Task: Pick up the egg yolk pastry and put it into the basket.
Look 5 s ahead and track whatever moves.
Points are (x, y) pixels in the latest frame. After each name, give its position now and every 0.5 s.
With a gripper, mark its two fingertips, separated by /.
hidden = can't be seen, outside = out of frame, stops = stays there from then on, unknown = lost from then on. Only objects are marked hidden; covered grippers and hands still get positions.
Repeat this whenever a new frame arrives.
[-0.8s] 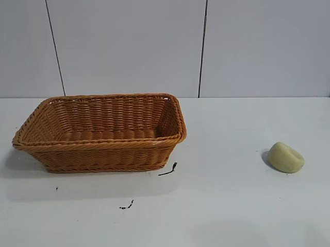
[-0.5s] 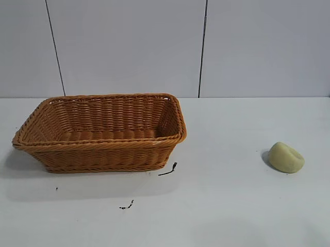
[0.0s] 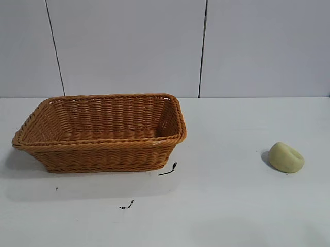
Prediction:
pale yellow egg yolk pastry: (286, 157) (286, 157) (286, 157) (286, 157) (286, 157) (289, 157) (290, 130) (291, 102) (291, 74) (250, 38) (167, 66)
black robot gripper: outside outside (302, 113)/(329, 111) (286, 133)/(324, 131) (267, 159)/(313, 157) (282, 162)/(304, 156) (284, 135)/(305, 127) (285, 107)/(305, 97) (286, 79)/(306, 67) (246, 43)/(266, 29) (164, 72)/(180, 59)

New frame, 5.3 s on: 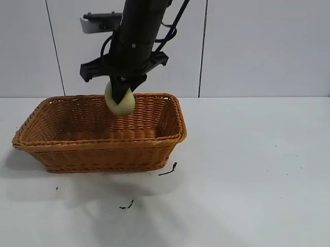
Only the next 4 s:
pale yellow egg yolk pastry: (120, 98) (117, 129) (117, 132) stops
black robot gripper: (118, 104)/(129, 94) (103, 128)/(132, 116) (91, 84)/(134, 75) (181, 63)/(220, 60) (254, 53)/(295, 54) (270, 41)/(316, 42) outside outside outside

